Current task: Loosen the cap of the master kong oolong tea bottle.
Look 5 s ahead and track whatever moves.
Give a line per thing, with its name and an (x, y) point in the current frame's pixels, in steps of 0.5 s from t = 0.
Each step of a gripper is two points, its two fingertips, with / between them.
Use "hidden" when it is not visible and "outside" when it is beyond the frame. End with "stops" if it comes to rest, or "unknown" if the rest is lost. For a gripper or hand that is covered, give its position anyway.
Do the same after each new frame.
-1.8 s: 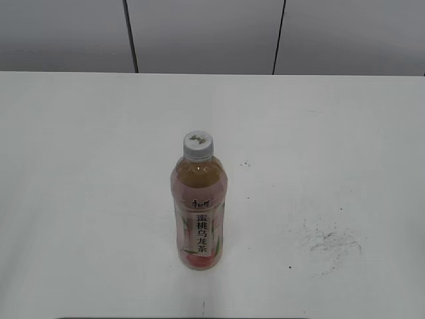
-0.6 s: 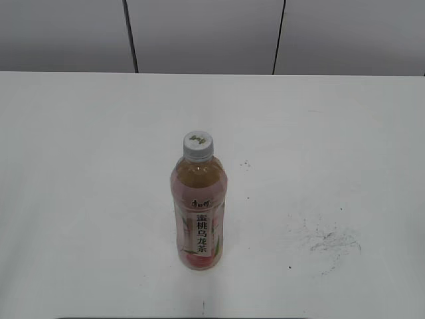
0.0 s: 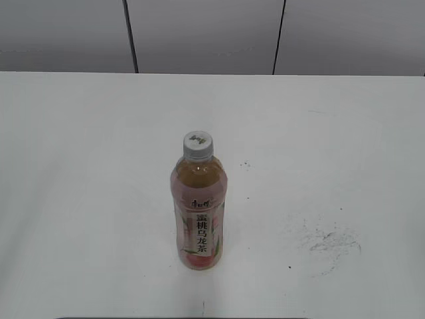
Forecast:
robot's left gripper: outside outside outside/(14, 18) (8, 40)/(43, 41) (40, 52)/(73, 58) (78, 109)/(106, 120) (127, 154)/(146, 178) (153, 183)/(167, 215) (169, 164)/(186, 198) (191, 164)/(206, 200) (211, 161)/(227, 197)

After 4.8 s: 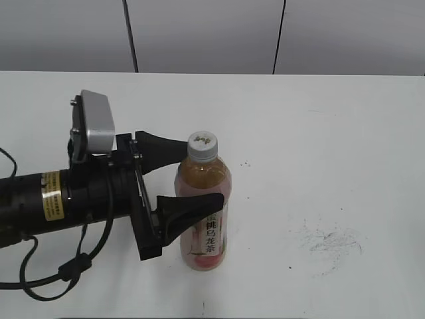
robot's left gripper: (202, 158)/(217, 194) (215, 166)/(230, 200) (217, 167)/(230, 196) (219, 171)/(231, 198) stops
robot's right gripper: outside outside outside outside outside outside outside (319, 88)/(337, 68) (187, 74)/(217, 60) (170, 94)/(206, 86) (183, 133)/(216, 122)

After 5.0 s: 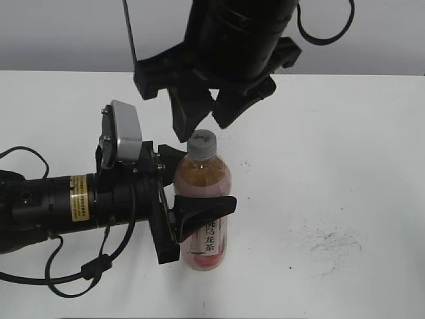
robot's left gripper: (220, 171)/(231, 198) (220, 171)/(231, 199) (220, 172)/(231, 199) (220, 172)/(231, 199) (220, 173)/(231, 201) (221, 174)/(232, 202) (223, 176)/(233, 205) stops
robot's right gripper: (183, 133)/(216, 122) (182, 149)/(216, 137) (191, 154)/(214, 146) (196, 157)/(211, 142) (203, 158)/(201, 137) (211, 155)/(191, 139) (212, 156)/(190, 137) (193, 165)/(213, 130) (190, 153)/(221, 138) (197, 156)/(207, 139) (207, 160)/(190, 142)

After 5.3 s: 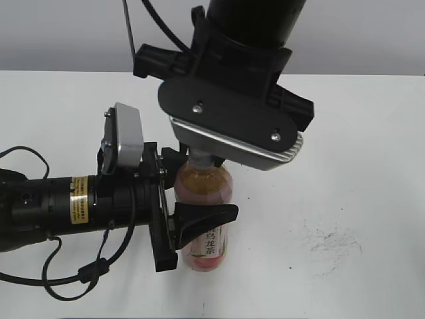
robot's right gripper: (211, 156)/(184, 148) (215, 172)/(193, 128) (188, 159)/(225, 135) (192, 159)/(219, 143) (197, 162)/(211, 146) (212, 164)/(194, 146) (216, 159)/(189, 150) (211, 173)/(197, 131) (187, 162)/(217, 131) (191, 157)/(225, 132) (196, 159)/(223, 138)

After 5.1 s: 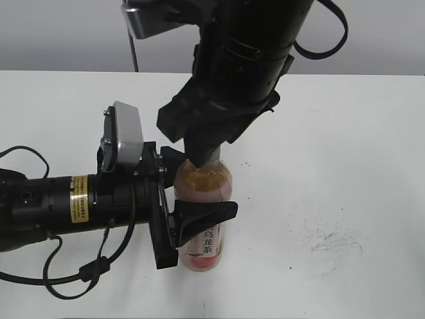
robot's right gripper: (197, 158)/(223, 138) (203, 158)/(214, 141) (215, 159)/(199, 139) (215, 156)/(190, 144) (204, 174)/(202, 129) (195, 149)/(238, 130) (198, 154)/(217, 143) (207, 157)/(204, 137) (213, 154)/(190, 142) (215, 149)/(188, 146) (220, 156)/(186, 115)

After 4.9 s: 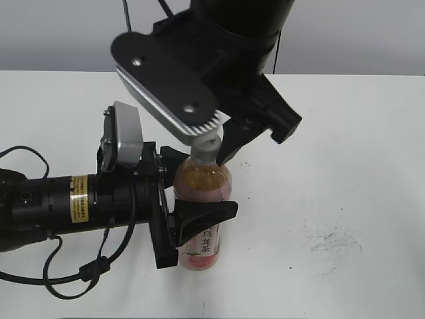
white bottle cap: (206, 147) (206, 147) (206, 147) (206, 147) (206, 150) (207, 154) (208, 155) (189, 152) (259, 126) (309, 185) (313, 226)
robot's right gripper: (222, 153)/(181, 120) (192, 154)/(213, 117) (191, 164)/(226, 138) (201, 158)/(217, 144) (213, 161)/(207, 139) (218, 158)/(194, 144) (215, 153)/(188, 152) (197, 144)/(169, 144) (264, 113)/(241, 102) (343, 212)/(324, 202) (312, 232)/(299, 219)

